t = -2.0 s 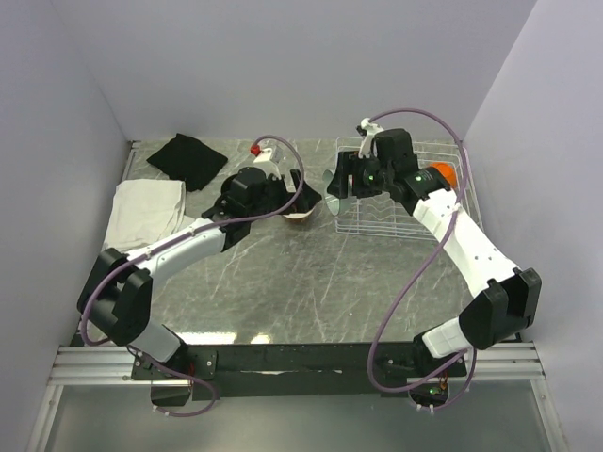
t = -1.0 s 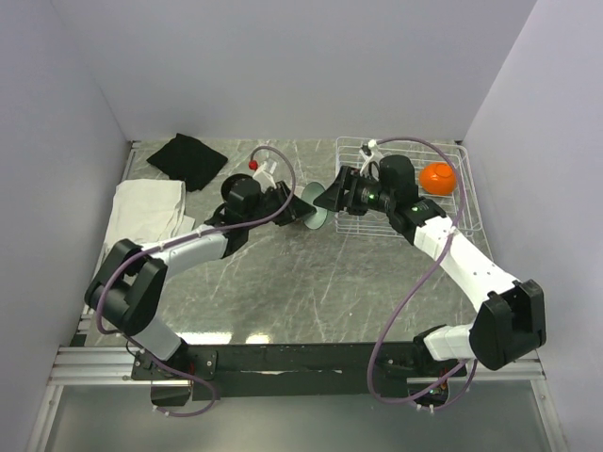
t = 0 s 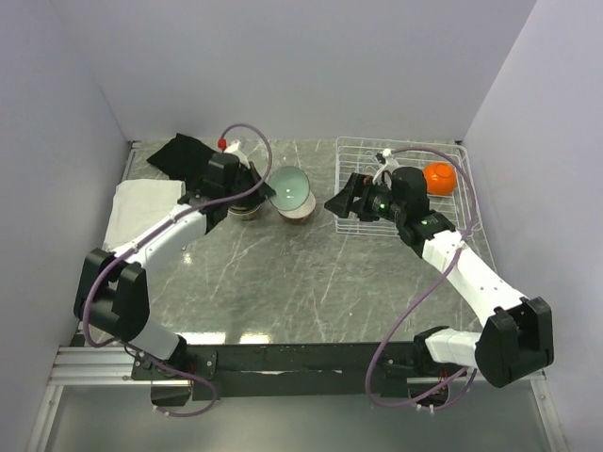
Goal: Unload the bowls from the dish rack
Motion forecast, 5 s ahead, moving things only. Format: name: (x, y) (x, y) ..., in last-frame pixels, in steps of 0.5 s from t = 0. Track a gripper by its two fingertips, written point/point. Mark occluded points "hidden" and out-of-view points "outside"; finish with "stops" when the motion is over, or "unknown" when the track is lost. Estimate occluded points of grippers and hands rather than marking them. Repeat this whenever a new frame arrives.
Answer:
pale green bowl: (288, 188) (295, 196) (292, 201) (258, 239) (248, 248) stops
robot's left gripper: (273, 192)/(274, 192) (279, 195)/(279, 195) (278, 198)/(279, 198) (237, 243)/(237, 243) (231, 253)/(232, 252) (222, 248)/(240, 241) (193, 235)/(224, 226) (175, 237)/(208, 227) stops
robot's right gripper: (326, 204)/(347, 206) (340, 208)/(366, 209) (352, 209)/(379, 211) (353, 207)/(381, 209) (353, 203)/(381, 204) (367, 197)/(398, 199) (409, 175)/(441, 178) (418, 180)/(447, 173) (420, 180)/(446, 169) (421, 182)/(446, 170) (420, 180)/(438, 171)

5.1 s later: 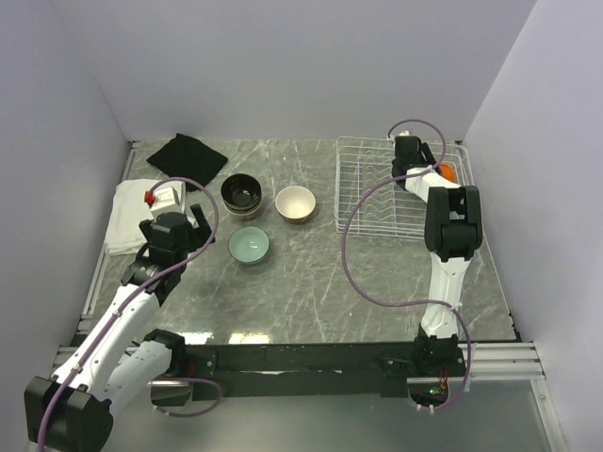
orange bowl with white interior: (438, 178) hidden (418, 177) (365, 179) (303, 207) (290, 204) (283, 210) (281, 207) (292, 189) (297, 193) (294, 201)
robot's left gripper: (172, 235)/(205, 225) (174, 231)/(206, 221) (191, 226)/(223, 221) (233, 209)/(263, 208) (253, 203)/(279, 201) (267, 205)/(277, 203) (275, 207)/(275, 207) (257, 217)/(257, 217) (275, 189)/(276, 189) (282, 200)/(284, 199) (272, 198)/(299, 196)
robot's right gripper: (420, 181)/(438, 171) (418, 171)/(440, 166) (405, 165)/(430, 166) (348, 178)/(368, 175) (305, 200)/(314, 199) (301, 197)/(305, 198) (301, 198)/(304, 201) (306, 210)/(320, 210) (327, 219)/(349, 215) (345, 227)/(371, 223) (356, 232)/(384, 230)

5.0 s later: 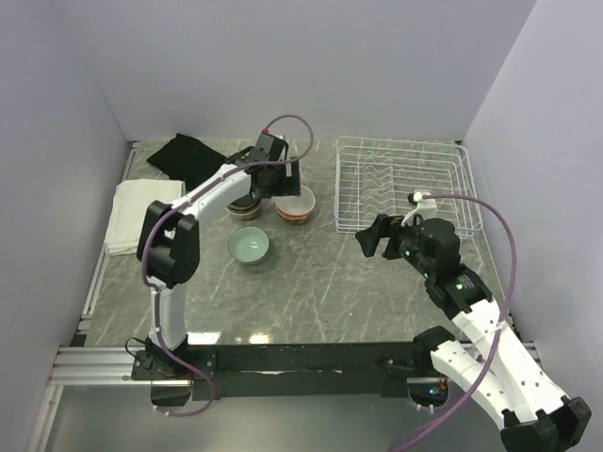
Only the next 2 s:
robot's left gripper: (271, 197)/(299, 195) (257, 186)/(288, 183) (172, 226)/(205, 215) (132, 261)/(155, 243) (134, 270)/(153, 250)
robot's right gripper: (358, 233)/(386, 230) (394, 229)/(428, 232) (431, 241)/(465, 251) (431, 248)/(463, 258) (430, 248)/(463, 259)

